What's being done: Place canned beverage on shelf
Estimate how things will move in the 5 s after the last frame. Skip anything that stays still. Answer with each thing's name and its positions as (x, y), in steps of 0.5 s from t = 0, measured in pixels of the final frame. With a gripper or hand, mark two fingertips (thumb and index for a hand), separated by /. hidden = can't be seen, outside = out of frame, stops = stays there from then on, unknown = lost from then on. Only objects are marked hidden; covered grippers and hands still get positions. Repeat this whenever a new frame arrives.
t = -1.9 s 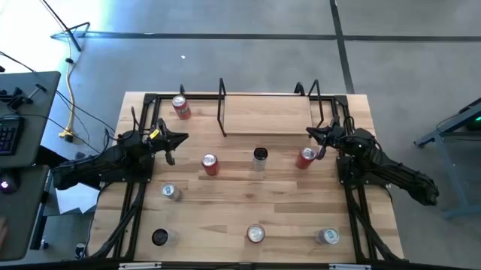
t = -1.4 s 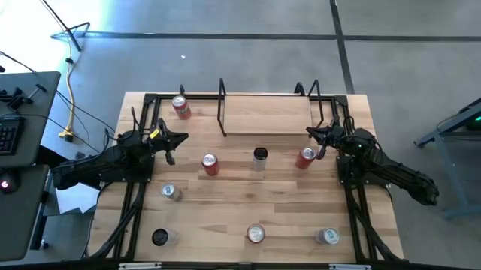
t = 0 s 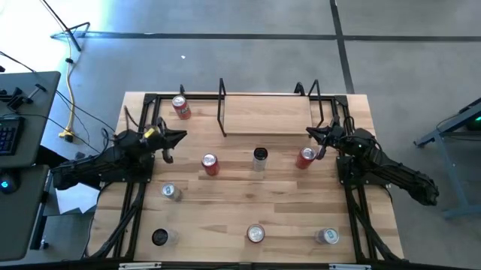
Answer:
clear bottle with black cap: (260, 159) (260, 159) (260, 159) (260, 159) (260, 159) (260, 159) (260, 159) (259, 157) (251, 118) (243, 89) (242, 92)
robot's left gripper: (187, 132)/(187, 133) (209, 134)/(209, 134) (237, 140)/(237, 140) (255, 139)/(254, 148) (258, 146)/(257, 161) (258, 145)/(257, 160) (261, 147)/(261, 162) (264, 142)/(266, 153) (252, 100)/(255, 112) (244, 80)/(249, 88) (245, 84)/(249, 93)

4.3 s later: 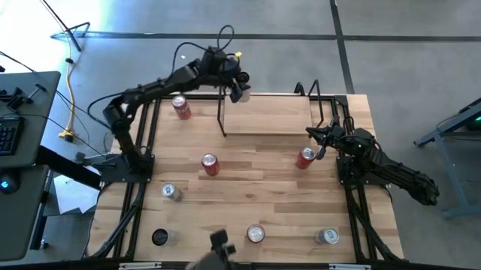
hand on the left: (212, 262)/(207, 254) (216, 257)/(210, 246) (218, 254)/(211, 241) (217, 253)/(211, 239) (215, 250)/(208, 237) outside outside outside outside outside outside
robot's left gripper: (246, 77)/(250, 87) (246, 83)/(250, 91) (245, 82)/(249, 93) (244, 80)/(249, 92) (243, 75)/(249, 87) (234, 84)/(238, 94) (221, 118)/(221, 118) (215, 131)/(215, 131) stops

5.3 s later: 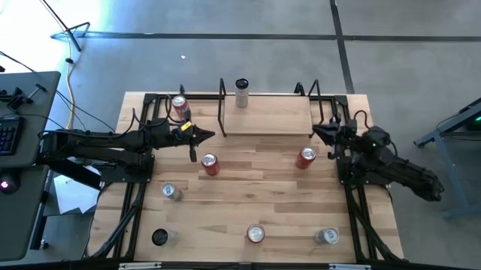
robot's right gripper: (312, 128)/(312, 126) (304, 141)/(309, 132) (304, 159)/(310, 148) (302, 161)/(309, 149) (304, 156)/(311, 144) (302, 157)/(309, 145) (300, 162)/(306, 150) (315, 163)/(319, 153) (316, 159)/(321, 146) (315, 163)/(320, 151) (290, 171)/(298, 162)

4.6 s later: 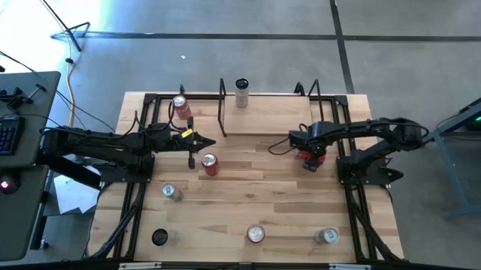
red soda can: (311, 156) (294, 159) (277, 163) (301, 169) (311, 185) (311, 188) (311, 189) (301, 179) (293, 172) stops
robot's right gripper: (311, 164)/(317, 153) (284, 171)/(291, 163) (277, 172)/(285, 165) (302, 174)/(313, 169) (310, 189)/(322, 184) (308, 191)/(320, 185) (306, 190)/(318, 184) (298, 177)/(308, 170) (291, 166)/(299, 158) (293, 159)/(298, 149) (306, 179)/(307, 177)

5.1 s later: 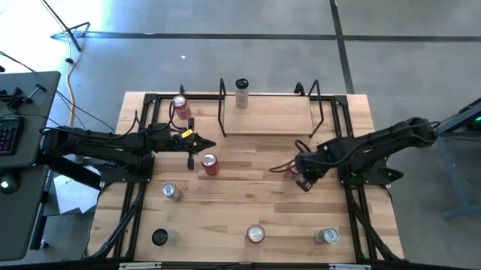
red soda can: (293, 171) (288, 168) (284, 164) (279, 161) hidden hidden hidden hidden (260, 102) stops
robot's right gripper: (305, 179)/(306, 178) (293, 152)/(293, 152) (283, 140)/(283, 140) (279, 159)/(287, 147) (276, 163)/(286, 149) (276, 164)/(286, 152) (270, 154)/(276, 142) (263, 113)/(264, 100) (261, 106)/(261, 94) (263, 106)/(264, 92) (261, 96)/(264, 82)

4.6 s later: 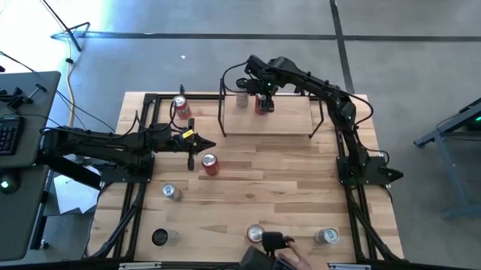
robot's left gripper: (216, 145)/(216, 145) (216, 145)/(216, 145) (216, 144)/(216, 144) (216, 143)/(216, 143) (216, 143)/(216, 143) (216, 142)/(216, 142) (216, 138)/(216, 138) (216, 141)/(216, 141) (183, 153)/(183, 153) (173, 169)/(177, 182) (167, 173)/(172, 189)
robot's right gripper: (263, 105)/(263, 90) (262, 99)/(265, 86) (261, 107)/(261, 106) (262, 106)/(262, 106) (263, 103)/(263, 103) (265, 100)/(265, 100) (264, 102)/(264, 102) (265, 126)/(265, 126) (266, 125)/(266, 125) (266, 126)/(266, 126) (265, 129)/(265, 129)

